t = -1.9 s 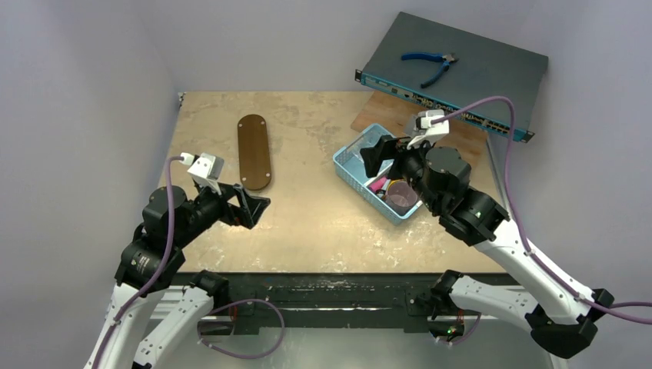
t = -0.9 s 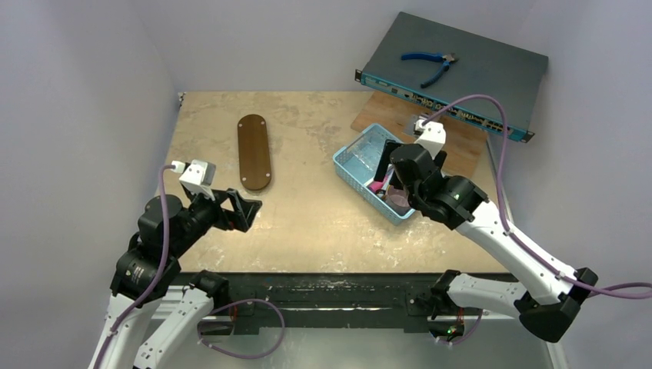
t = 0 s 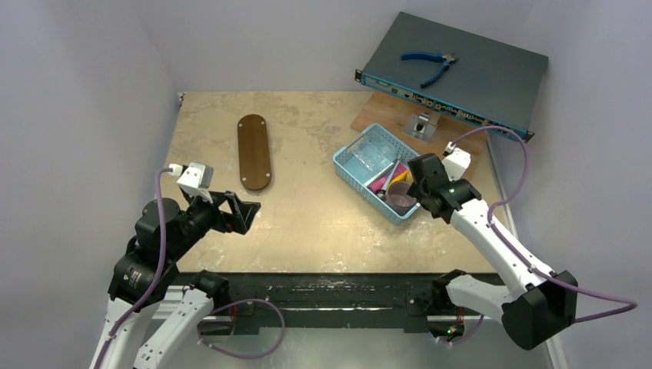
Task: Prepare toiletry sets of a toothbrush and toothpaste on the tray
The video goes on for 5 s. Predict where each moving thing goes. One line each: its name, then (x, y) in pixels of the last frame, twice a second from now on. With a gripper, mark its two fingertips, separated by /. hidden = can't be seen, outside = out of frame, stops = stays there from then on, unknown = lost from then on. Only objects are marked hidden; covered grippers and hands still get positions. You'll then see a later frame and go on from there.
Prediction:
light blue plastic basket: (381, 173) (381, 173) (381, 173) (381, 173) (381, 173) (380, 173) (375, 175) (362, 180) (350, 183) (344, 183) (342, 181)
purple mug: (401, 196) (401, 196) (401, 196) (401, 196) (401, 196) (401, 196) (398, 197) (389, 199) (379, 197) (373, 193) (372, 192)
yellow mug: (419, 173) (419, 173) (419, 173) (419, 173) (419, 173) (417, 172) (412, 170) (397, 170) (381, 168) (372, 164) (370, 162)
robot's right gripper: (420, 190)/(438, 200) (428, 197)/(441, 207) (424, 195)/(436, 204) (424, 195)/(435, 204) (422, 198)/(430, 205) (422, 198)/(425, 200) (419, 196)/(422, 197) (409, 194)/(412, 195) (392, 186)/(394, 187) (387, 180)/(390, 180) (383, 176)/(386, 176)

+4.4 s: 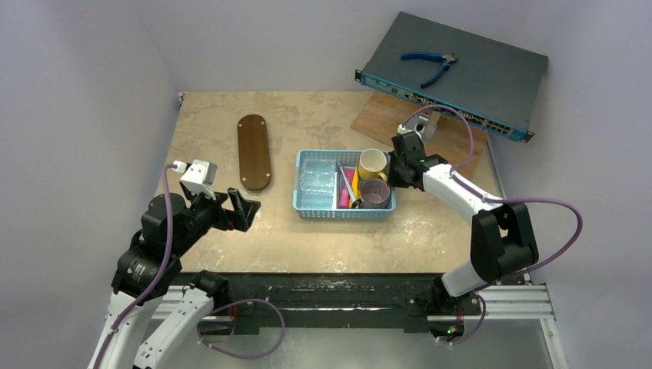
brown oval wooden tray: (254, 152) (254, 152) (254, 152) (254, 152) (254, 152) (254, 152) (254, 152) (254, 152) (254, 152) (254, 168) (252, 188)
robot's left gripper: (227, 194)/(259, 201) (225, 193)/(257, 198) (219, 195)/(253, 194) (216, 166)/(250, 158) (226, 148)/(253, 136) (232, 130)/(252, 113) (245, 113)/(258, 93) (251, 109)/(259, 88) (252, 111)/(259, 90) (258, 120)/(266, 102) (268, 139)/(278, 124)
robot's right gripper: (389, 182)/(392, 182) (383, 176)/(385, 176) (377, 158)/(393, 160) (380, 144)/(403, 147) (382, 158)/(404, 159) (375, 167)/(396, 168) (369, 171)/(390, 172) (363, 173)/(384, 174) (361, 173)/(382, 175) (363, 171)/(384, 172) (371, 173)/(393, 173)

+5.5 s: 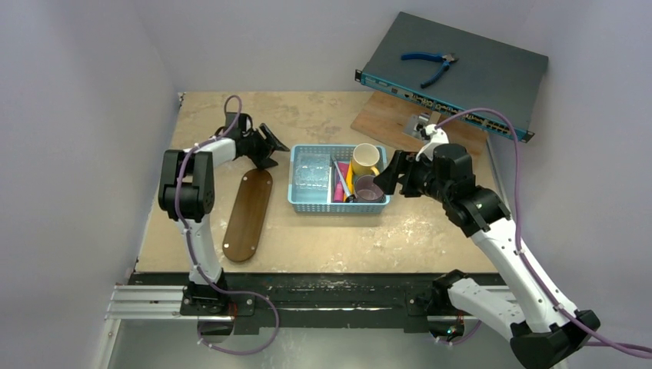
brown oval wooden tray: (248, 215) (248, 215) (248, 215) (248, 215) (248, 215) (248, 215) (246, 215) (243, 215) (240, 216) (239, 222) (237, 228)
robot's left gripper: (277, 162)/(288, 150) (265, 154)/(281, 140) (235, 185)/(255, 168) (224, 198)/(243, 178) (228, 188)/(245, 169) (236, 180)/(251, 162) (244, 175)/(258, 159) (253, 179)/(267, 163) (252, 184)/(267, 169) (250, 190)/(265, 175) (255, 198)/(271, 184)
robot's right gripper: (375, 179)/(398, 179) (376, 183)/(399, 182) (344, 209)/(354, 205) (304, 240)/(304, 240) (281, 246)/(281, 246) (272, 250)/(272, 250) (266, 251)/(266, 251) (254, 248)/(254, 248) (233, 241)/(233, 241) (247, 241)/(247, 241) (278, 224)/(279, 224)

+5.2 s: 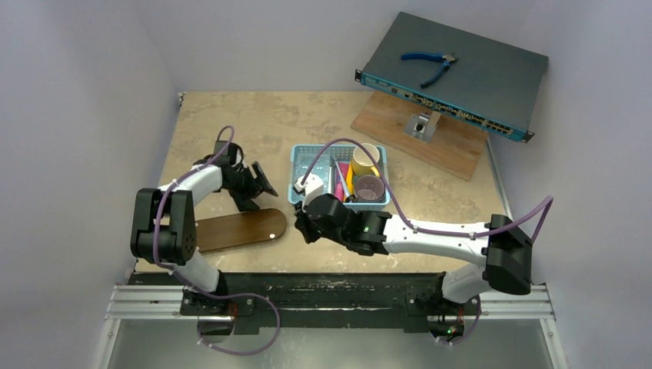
brown oval wooden tray: (236, 230) (236, 236) (236, 239) (236, 239) (236, 239) (236, 239) (237, 239) (246, 240) (269, 237) (292, 237) (308, 245)
robot's left gripper: (259, 207)/(276, 195) (261, 214)/(278, 202) (251, 205)/(271, 194) (246, 208)/(268, 200) (243, 210)/(269, 203) stops
robot's right gripper: (295, 225)/(296, 225) (302, 235)/(307, 233) (292, 247)/(305, 243) (281, 243)/(296, 240) (283, 239)/(297, 237) (286, 237)/(300, 236) (290, 236)/(302, 235) (301, 236)/(313, 235) (325, 241)/(337, 241) (347, 242)/(359, 242) (365, 239)/(377, 240)

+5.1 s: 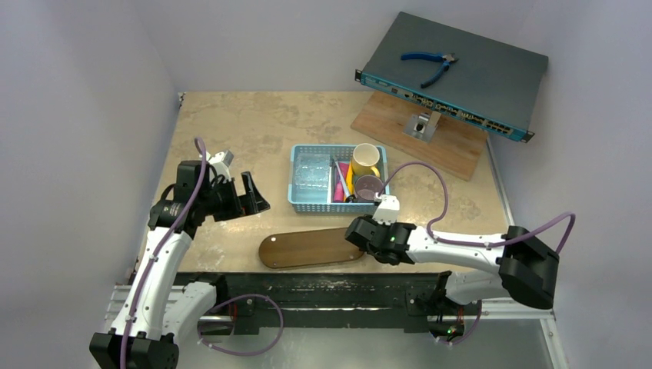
brown oval wooden tray: (312, 248) (320, 244) (323, 244) stops
robot's right gripper: (367, 239)/(379, 241) (375, 240)/(387, 243) (388, 226)/(400, 230) (371, 197)/(387, 200) (358, 171)/(377, 172) (352, 179)/(367, 179) (352, 181)/(362, 182) (355, 183)/(356, 184) (356, 182)/(357, 182) (360, 170)/(361, 170) (342, 177)/(343, 177)

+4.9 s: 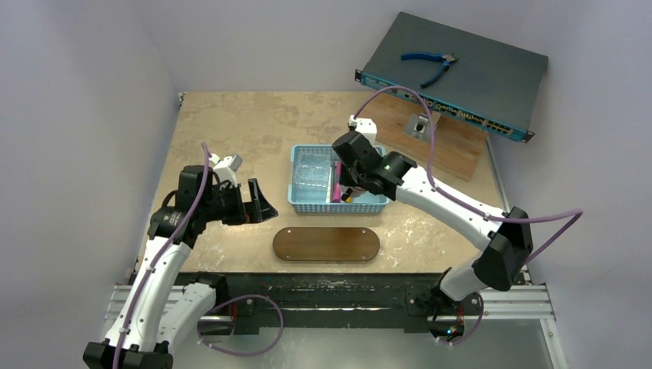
purple mug: (360, 183) (342, 198) (312, 217) (297, 233) (290, 240) stops
robot's left gripper: (252, 214)/(276, 212) (249, 213)/(274, 212) (226, 208)/(256, 205) (195, 218)/(228, 205) (171, 231)/(203, 211) (163, 238)/(193, 214) (162, 240)/(192, 216) (162, 239)/(192, 216) (162, 239)/(192, 216) (162, 239)/(193, 216) (167, 235)/(198, 213)
robot's right gripper: (345, 174)/(346, 174) (331, 189)/(331, 189) (299, 213)/(299, 213) (282, 224)/(282, 224) (279, 230)/(279, 230) (280, 231)/(280, 231) (277, 234)/(278, 234) (276, 234)/(276, 234) (270, 235)/(273, 235) (271, 233)/(275, 233) (284, 218)/(291, 217)

